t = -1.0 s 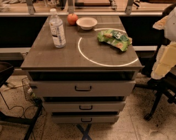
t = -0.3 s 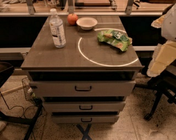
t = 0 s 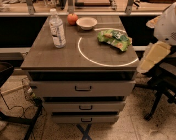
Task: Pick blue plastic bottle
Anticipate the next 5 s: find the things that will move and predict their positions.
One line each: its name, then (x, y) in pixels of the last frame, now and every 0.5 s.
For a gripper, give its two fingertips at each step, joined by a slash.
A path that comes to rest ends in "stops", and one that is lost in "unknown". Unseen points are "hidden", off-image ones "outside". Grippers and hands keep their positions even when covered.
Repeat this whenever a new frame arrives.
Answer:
robot gripper: (140, 71)/(147, 24) (123, 56)/(138, 18) (113, 49)/(132, 14) (106, 45)/(126, 13) (100, 46)/(121, 14) (83, 45)/(101, 16) (72, 43)/(87, 17) (63, 42)/(78, 17) (56, 39)/(73, 17) (52, 37)/(68, 19) (50, 34)/(62, 21)

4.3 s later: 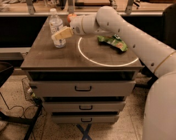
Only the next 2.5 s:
clear plastic bottle with blue label: (57, 30) (56, 29) (55, 29) (53, 27) (49, 21) (46, 15)
robot gripper: (53, 37)/(70, 18) (51, 35)/(64, 20) (49, 33)/(58, 22) (47, 29)/(53, 22) (42, 24)/(49, 15) (38, 18)/(46, 9)

